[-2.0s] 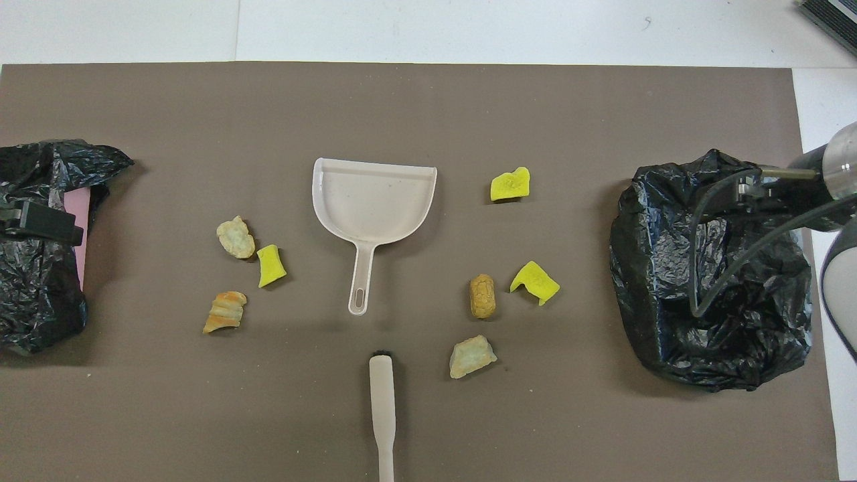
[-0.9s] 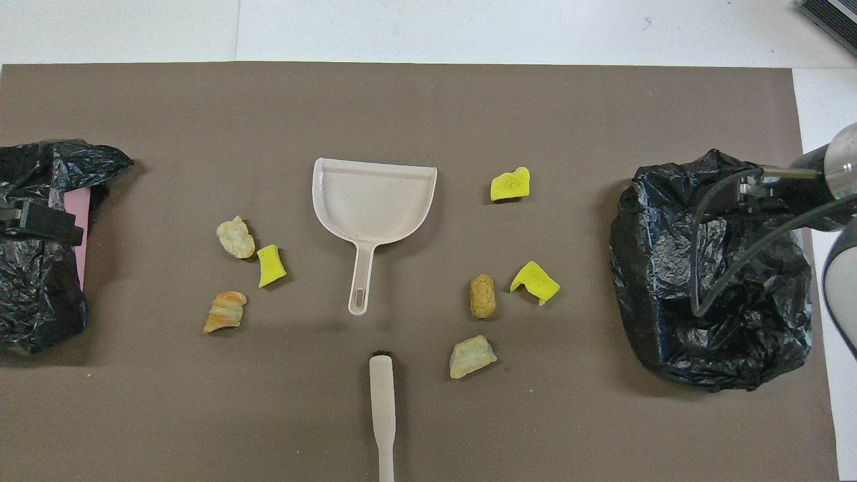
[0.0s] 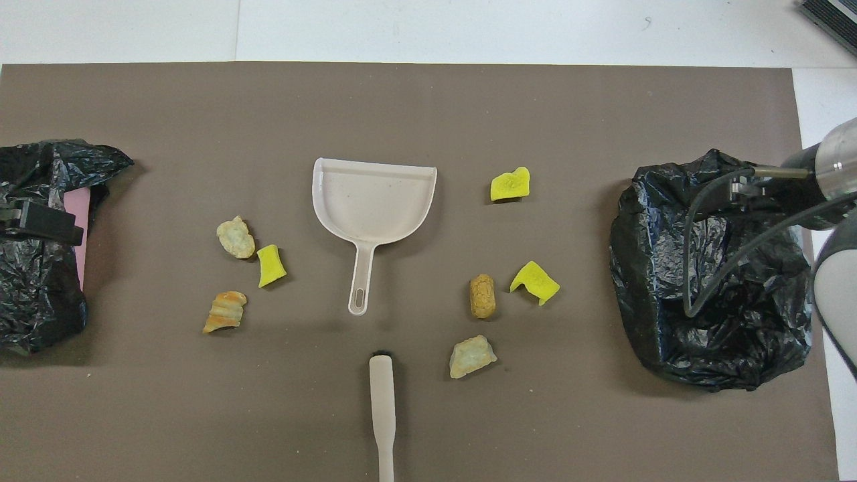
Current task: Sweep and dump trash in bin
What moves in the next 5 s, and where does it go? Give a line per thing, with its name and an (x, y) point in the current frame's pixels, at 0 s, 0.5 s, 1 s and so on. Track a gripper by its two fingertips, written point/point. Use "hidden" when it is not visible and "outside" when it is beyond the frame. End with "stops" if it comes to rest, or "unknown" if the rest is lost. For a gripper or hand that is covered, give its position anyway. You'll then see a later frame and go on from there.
beige dustpan: (372, 214) (372, 214) (372, 214) (372, 214) (372, 214) (372, 214) (372, 214) (372, 214) (372, 214) (374, 207) (361, 191)
robot's left gripper: (73, 235)/outside (74, 235)/outside (119, 254)/(47, 247) (192, 300)/(134, 287) (245, 350)/(194, 334) (278, 395)/(232, 373) (304, 430)/(260, 401) (331, 461)/(289, 427) outside/(325, 462) outside/(353, 478) outside/(367, 477)
robot's right gripper: (771, 220)/(695, 213) (674, 207)/(604, 202) (528, 203)/(466, 195) (442, 229)/(386, 222) (396, 260)/(341, 257) (392, 260)/(341, 257) (378, 270)/(336, 268) (376, 285)/(336, 285) (372, 284)/(349, 282) (373, 275)/(356, 274) (389, 257)/(371, 262)

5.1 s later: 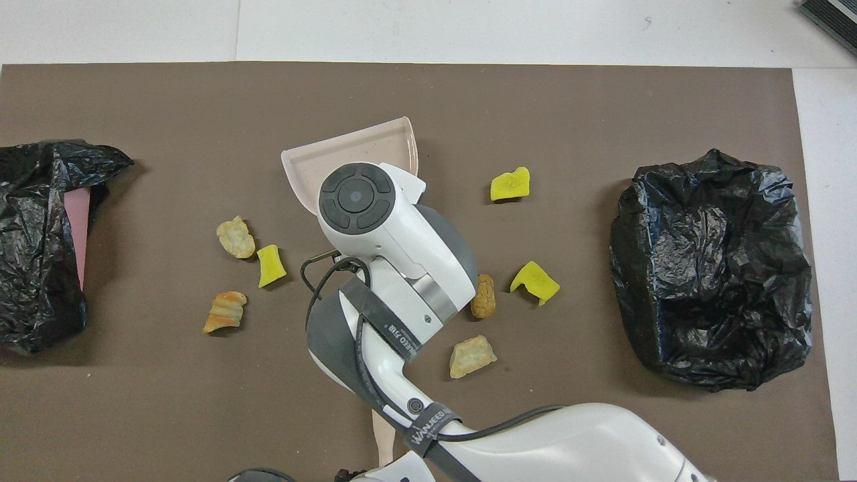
beige dustpan: (359, 187) (348, 186) (353, 200) (367, 224) (386, 256) (390, 271) stops
beige hand brush: (384, 426) (384, 426) (398, 426) (345, 398) (264, 359) (208, 356) (220, 356) (241, 336) (221, 304) (217, 281) (279, 289)
pale round food scrap: (236, 238) (236, 238) (236, 238) (236, 238) (236, 238) (236, 238) (236, 238) (236, 238) (236, 228) (244, 222) (316, 234)
small yellow sponge piece: (270, 265) (270, 265) (270, 265) (270, 265) (270, 265) (270, 265) (270, 265) (271, 264) (275, 255) (283, 251) (327, 265)
striped croissant piece: (225, 311) (225, 311) (225, 311) (225, 311) (225, 311) (225, 311) (231, 315) (259, 292) (266, 284) (276, 280) (314, 292)
robot's left gripper: outside/(366, 477) outside/(377, 477) (391, 462)/(376, 460) (357, 431)/(341, 435) (281, 377)/(265, 386) (234, 384)/(220, 394) (247, 379)/(234, 388) (267, 351)/(253, 356) (225, 329)/(210, 333) (229, 313)/(214, 316) (281, 323)/(267, 320)
robot's right gripper: (394, 253)/(377, 259) (426, 230)/(415, 243) (453, 221)/(449, 238) (466, 238)/(465, 255) (467, 248)/(468, 265) (461, 256)/(461, 272) (459, 261)/(459, 277) stops

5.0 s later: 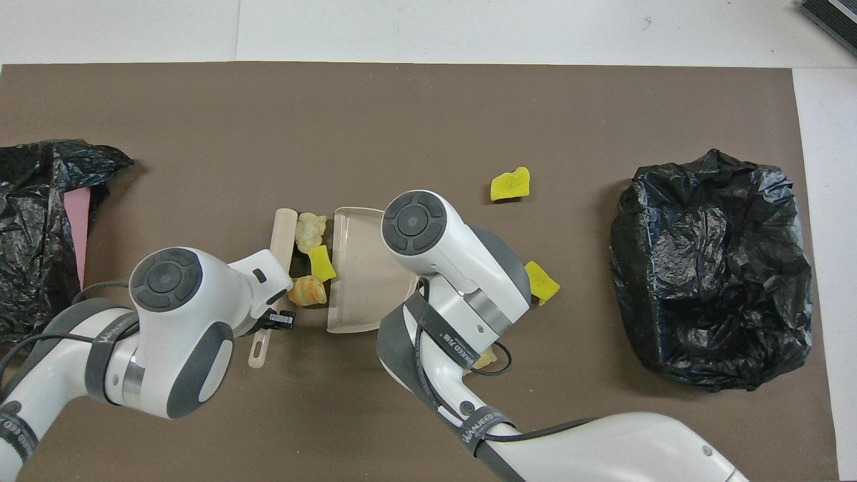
beige dustpan: (387, 273) (387, 273) (384, 265) (398, 246) (463, 215) (577, 203) (692, 215) (725, 246) (739, 270) (751, 282) (758, 295)
beige hand brush: (272, 287) (343, 311) (296, 295) (266, 305) (283, 345) (355, 396) (386, 418) (388, 412) stops
pale round food scrap: (309, 232) (382, 257) (380, 239) (398, 219) (467, 187) (584, 178) (704, 197) (735, 224) (736, 230) (721, 213) (707, 206)
small yellow sponge piece: (321, 264) (383, 277) (379, 266) (395, 247) (461, 219) (576, 211) (685, 223) (713, 247) (723, 256) (732, 251) (745, 257)
striped croissant piece: (307, 291) (381, 302) (378, 295) (396, 277) (462, 251) (568, 245) (666, 255) (690, 274) (695, 279) (692, 261) (691, 241)
robot's left gripper: (276, 321)/(261, 319) (343, 348)/(330, 344) (309, 332)/(296, 332) (261, 337)/(246, 338) (290, 379)/(274, 380) (365, 439)/(349, 440) (397, 458)/(382, 459) (415, 447)/(368, 453) (391, 392)/(340, 400) (335, 330)/(286, 334) (268, 279)/(219, 277)
robot's right gripper: (458, 262)/(458, 279) (458, 262)/(458, 279) (455, 257)/(455, 273) (467, 239)/(466, 256) (556, 207)/(556, 227) (696, 213)/(692, 234) (802, 262)/(791, 280) (834, 316)/(818, 329) (838, 338)/(821, 348) outside/(846, 360) outside

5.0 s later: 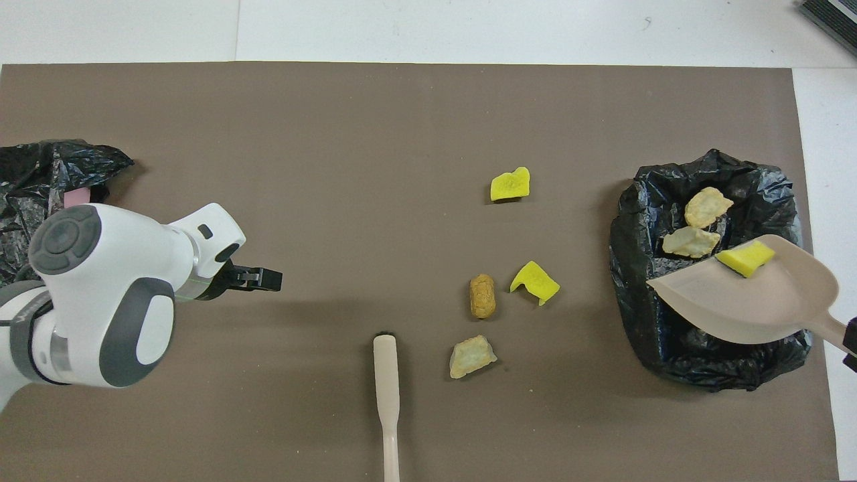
beige dustpan: (758, 295) (761, 296) (763, 298) (759, 300) (756, 301) (759, 313) (770, 318) (775, 307) (759, 239) (708, 178) (529, 141)
small yellow sponge piece: (745, 257) (747, 260) (747, 261) (742, 263) (738, 265) (726, 272) (714, 307) (710, 328) stops
robot's left gripper: (276, 283)/(227, 281) (203, 240)/(149, 238) (132, 219)/(73, 220) (81, 215)/(14, 217) (61, 217)/outside (77, 222)/(3, 221) (95, 215)/(23, 212) (91, 217)/(18, 213) (88, 223)/(15, 218) stops
robot's right gripper: outside outside outside outside outside outside outside outside outside/(856, 268) (717, 213)/(695, 223) (539, 216)/(519, 220)

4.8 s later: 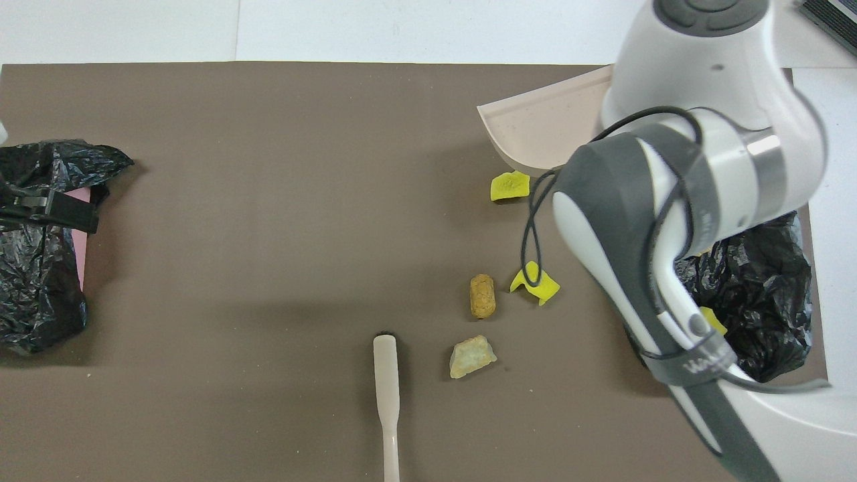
beige dustpan: (569, 127) (465, 163) (391, 190) (380, 196) stops
robot's left gripper: (89, 223)/(16, 219) (91, 225)/(18, 220) (91, 224)/(18, 220) (91, 223)/(18, 219) (111, 221)/(40, 215) (171, 222)/(106, 210) (257, 224)/(201, 212) (337, 232)/(284, 224) (397, 253)/(345, 249) (391, 268)/(359, 266) (380, 261)/(364, 260)
robot's right gripper: (599, 208)/(579, 214) (465, 234)/(446, 235) (397, 256)/(380, 256) (382, 265)/(365, 265) (393, 253)/(359, 253) (409, 276)/(354, 276) (401, 380)/(344, 383) (409, 444)/(356, 443) (408, 455)/(357, 452) (400, 455)/(367, 454) (391, 459)/(377, 457)

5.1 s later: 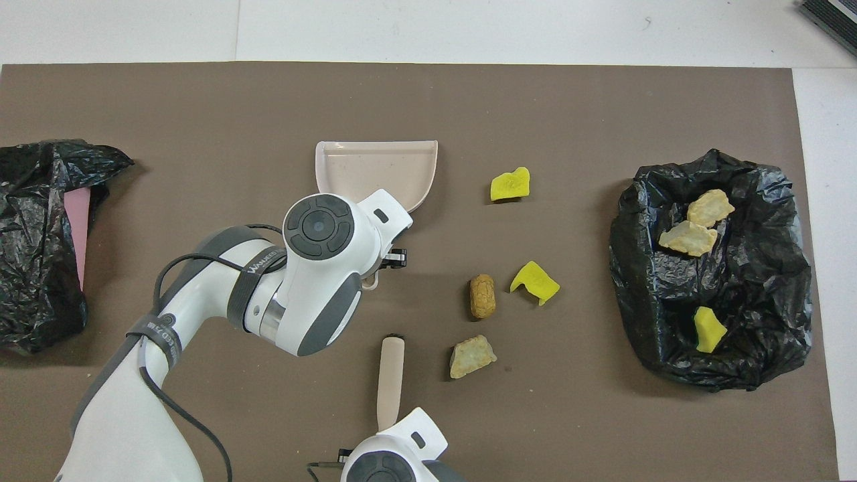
beige dustpan: (376, 194) (376, 195) (354, 183) (327, 184) (305, 196) (316, 243) (341, 278) (354, 279) stops
beige hand brush: (388, 414) (428, 416) (453, 414) (454, 392) (452, 361) (445, 325) (440, 307) (466, 269) (520, 215) (556, 200) (501, 230)
pale bread chunk: (471, 356) (471, 356) (471, 356) (467, 344) (459, 319) (442, 282) (428, 267) (430, 256) (438, 244) (438, 244) (426, 254)
brown nugget: (482, 296) (482, 296) (482, 296) (482, 296) (480, 281) (468, 245) (454, 222) (450, 214) (451, 216) (451, 216) (416, 228)
notched yellow sponge piece: (510, 185) (510, 185) (510, 185) (510, 185) (510, 185) (510, 185) (510, 185) (510, 185) (510, 185) (510, 185) (466, 210)
robot's left gripper: (380, 261)/(364, 260) (380, 251)/(352, 251) (356, 231)/(340, 232) (291, 234)/(276, 227) (238, 240)/(229, 226) (236, 265)/(234, 248) (279, 293)/(278, 276) (288, 296)/(286, 279) stops
robot's right gripper: (390, 458)/(376, 457) (420, 463)/(405, 457) (437, 458)/(425, 446) (435, 439)/(425, 428) (435, 382)/(425, 372) (431, 352)/(419, 345) (436, 334)/(422, 330) (490, 281)/(475, 280) (550, 229)/(536, 230) (569, 229)/(556, 231) (499, 262)/(486, 265)

